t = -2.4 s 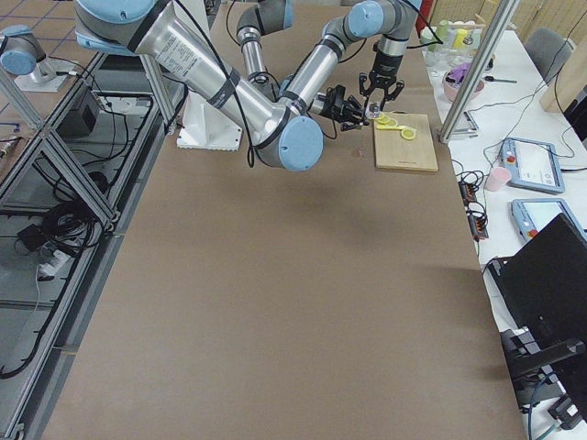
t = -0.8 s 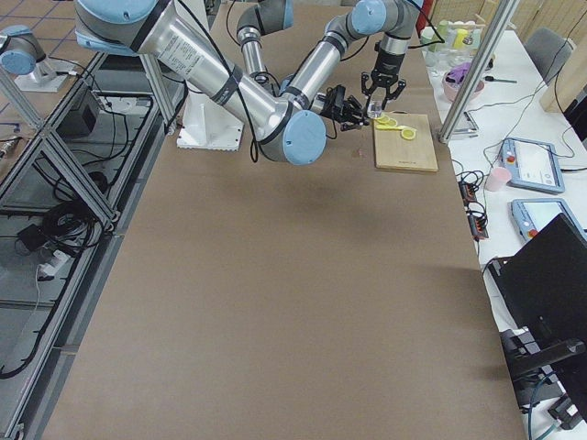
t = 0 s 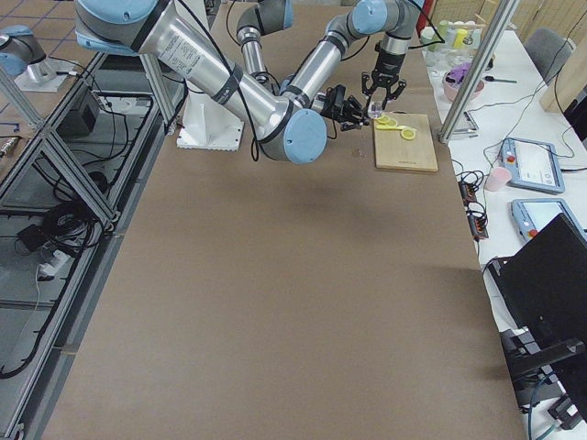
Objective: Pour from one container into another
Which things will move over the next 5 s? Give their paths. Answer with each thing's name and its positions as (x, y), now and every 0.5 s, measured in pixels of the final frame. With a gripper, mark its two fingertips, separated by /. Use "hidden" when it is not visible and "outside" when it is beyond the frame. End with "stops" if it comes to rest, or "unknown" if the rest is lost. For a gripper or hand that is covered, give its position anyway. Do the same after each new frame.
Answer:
small clear glass cup: (375, 110) (377, 113) (379, 119) (382, 132) hidden hidden hidden hidden hidden hidden hidden
steel jigger: (364, 118) (364, 118) (364, 118) (364, 118) (364, 115) (363, 111) (362, 108) (359, 103) (355, 95) (352, 86) (349, 78)
robot's left gripper: (369, 119)/(368, 124) (369, 119)/(368, 124) (369, 119)/(368, 124) (369, 118)/(368, 123) (369, 117)/(368, 122) (369, 114)/(368, 119) (367, 112)/(367, 116) (363, 105)/(362, 109) (359, 96)/(359, 99) (357, 88)/(356, 91) (354, 81)/(353, 84)
robot's right gripper: (367, 108)/(380, 110) (369, 111)/(382, 114) (371, 116)/(385, 119) (374, 128)/(388, 131) (369, 155)/(383, 157) (361, 177)/(375, 178) (351, 192)/(365, 194) (348, 200)/(361, 202) (338, 212)/(352, 214) (335, 221)/(348, 223) (333, 223)/(347, 224)

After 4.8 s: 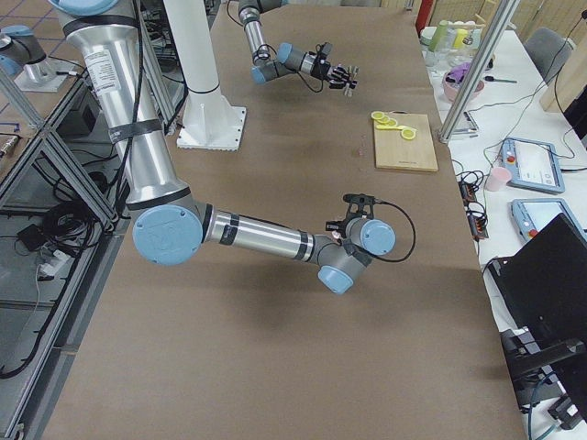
steel jigger: (350, 82) (347, 75) (344, 69) (343, 67) (343, 67) (343, 68) (335, 68) (327, 69) stops
robot's left gripper: (355, 84)/(354, 87) (352, 78)/(351, 80) (349, 72)/(347, 75) (347, 69)/(346, 72) (347, 69)/(346, 72) (347, 71)/(346, 73) (340, 68)/(339, 71) (330, 70)/(329, 73) stops
robot's right gripper: (333, 224)/(347, 225) (336, 222)/(350, 223) (350, 209)/(364, 212) (348, 197)/(361, 200) (335, 191)/(348, 195) (330, 190)/(341, 195) (325, 199)/(337, 205) (324, 202)/(335, 208) (323, 203)/(334, 208) (319, 203)/(334, 210) (311, 201)/(333, 211)

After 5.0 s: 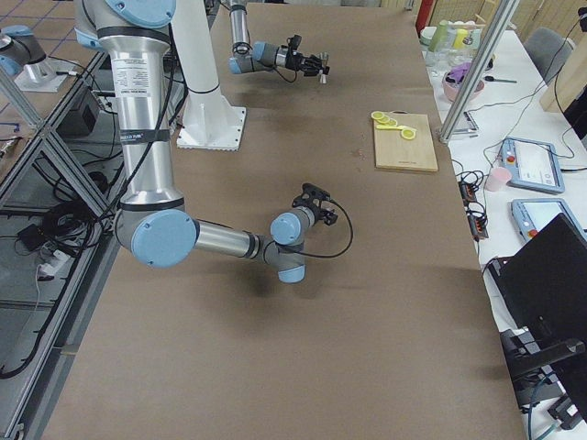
steel jigger: (324, 69) (324, 70) (324, 72) (324, 73) (324, 75) (324, 77) (324, 80) (325, 82) stops
robot's left gripper: (328, 71)/(327, 73) (328, 72)/(327, 75) (328, 74)/(327, 77) (328, 75)/(327, 78) (328, 76)/(327, 79) (328, 79)/(327, 82) (329, 82)/(328, 85) (329, 85)/(328, 88) (329, 88)/(328, 91) stops
robot's right gripper: (311, 201)/(332, 211) (310, 206)/(332, 219) (316, 217)/(336, 234) (326, 236)/(340, 260) (330, 257)/(334, 285) (326, 266)/(323, 295) (323, 267)/(317, 295) (322, 271)/(318, 300) (322, 280)/(325, 309) (319, 294)/(325, 324) (319, 288)/(323, 319)

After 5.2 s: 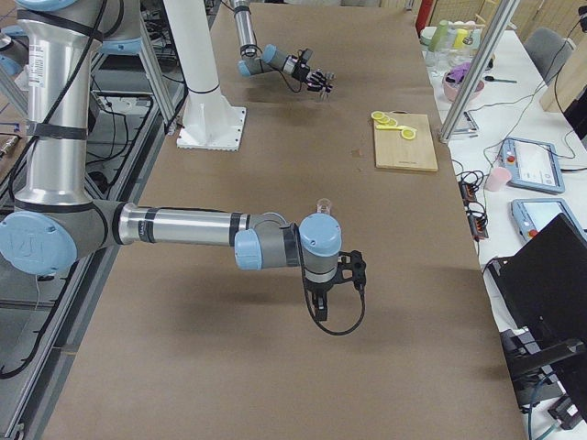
steel jigger: (327, 86) (330, 79) (330, 73) (331, 68) stops
robot's left gripper: (331, 89)/(330, 91) (334, 82)/(333, 84) (334, 73)/(333, 75) (336, 67)/(335, 69) (336, 65)/(335, 67) (335, 66)/(334, 68) (335, 67)/(334, 69) (335, 67)/(334, 69) (336, 67)/(334, 70) (335, 63)/(331, 71) (333, 56)/(328, 65)
robot's right gripper: (317, 283)/(320, 315) (312, 280)/(315, 312) (310, 272)/(313, 302) (314, 270)/(320, 300) (312, 272)/(318, 303) (310, 280)/(315, 310) stops

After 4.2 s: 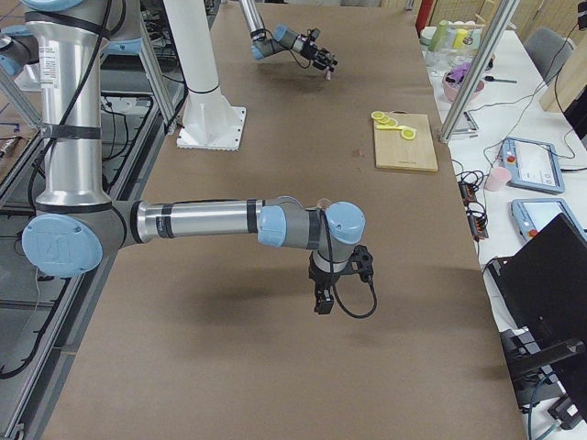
robot's left gripper: (336, 65)/(333, 71) (335, 61)/(330, 70) (331, 52)/(327, 61) (321, 55)/(316, 64) (316, 56)/(311, 65) (315, 53)/(309, 61) (315, 45)/(308, 54) (319, 44)/(312, 54) (320, 49)/(312, 60) (318, 50)/(310, 61) (323, 54)/(315, 66)

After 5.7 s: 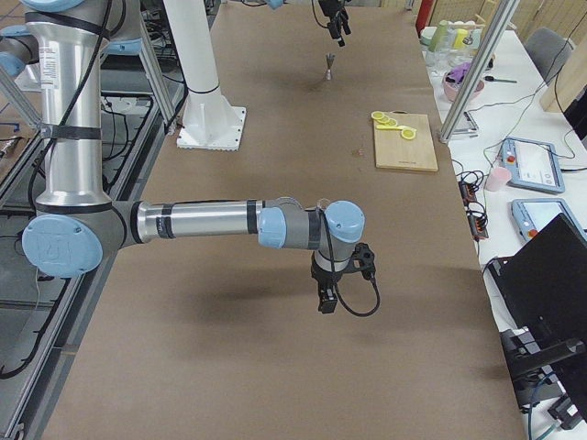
robot's left gripper: (347, 35)/(341, 47) (364, 7)/(358, 18) outside outside outside outside outside stops
robot's right gripper: (316, 278)/(322, 308) (316, 278)/(322, 309) (316, 278)/(323, 308) (321, 274)/(329, 304) (323, 274)/(331, 304) (322, 274)/(330, 304) (325, 271)/(329, 301) stops

